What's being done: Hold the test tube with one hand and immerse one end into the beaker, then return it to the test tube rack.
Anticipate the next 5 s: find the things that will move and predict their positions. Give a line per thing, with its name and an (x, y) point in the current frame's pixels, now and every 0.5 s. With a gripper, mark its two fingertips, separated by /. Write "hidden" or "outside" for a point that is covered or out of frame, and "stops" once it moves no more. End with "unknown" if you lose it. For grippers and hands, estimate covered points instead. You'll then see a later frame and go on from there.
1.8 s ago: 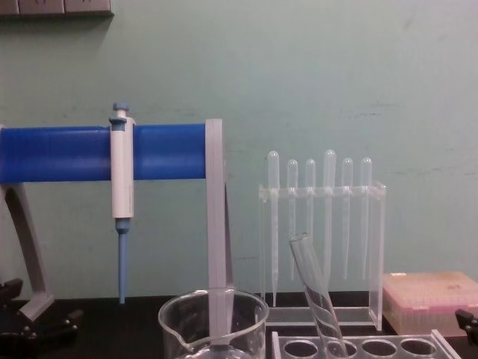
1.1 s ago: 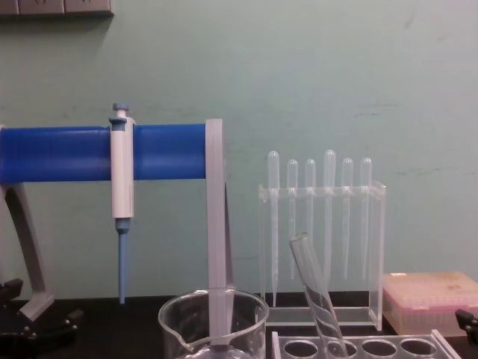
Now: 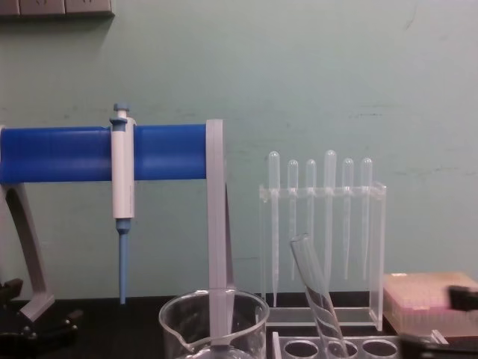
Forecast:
glass test tube: (329, 326) (329, 326) (329, 326) (338, 289) (348, 252) (355, 234) stops
robot's right gripper: (411, 356)/(456, 305) (306, 346)/(344, 294) (293, 331)/(320, 297) (312, 303)/(322, 292) (334, 220)/(345, 213) (344, 200)/(355, 194) stops

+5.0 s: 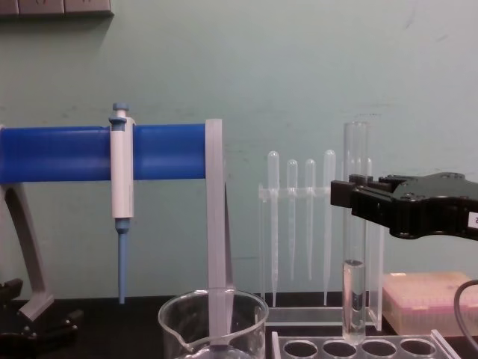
glass test tube: (355, 233) (355, 233) (352, 229) (340, 208) (327, 187) (266, 210) (216, 242) (214, 298) (214, 302) (214, 305) (214, 307)
robot's right gripper: (342, 201)/(354, 195) (342, 201)/(354, 195) (342, 201)/(354, 195) (342, 201)/(354, 195) (310, 150)/(323, 145) (223, 139)/(236, 134) (204, 213)/(217, 207) (200, 275)/(212, 268) stops

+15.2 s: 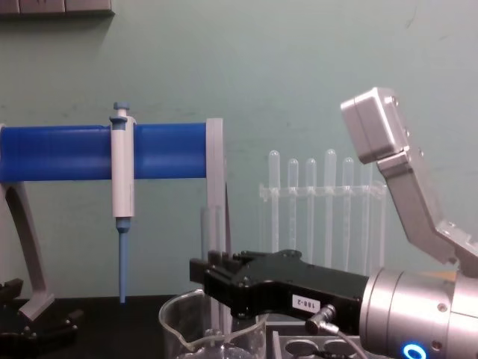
glass test tube: (214, 304) (210, 212) (282, 147) (307, 198) (333, 250) (341, 282) (336, 301) (332, 320) stops
robot's right gripper: (201, 277)/(213, 270) (200, 181)/(213, 175) (272, 117)/(285, 112) (318, 197)/(331, 191) (329, 231)/(342, 225) (326, 259)/(339, 253) (321, 283)/(333, 276) (312, 295)/(340, 278) (369, 301)/(424, 268) outside outside

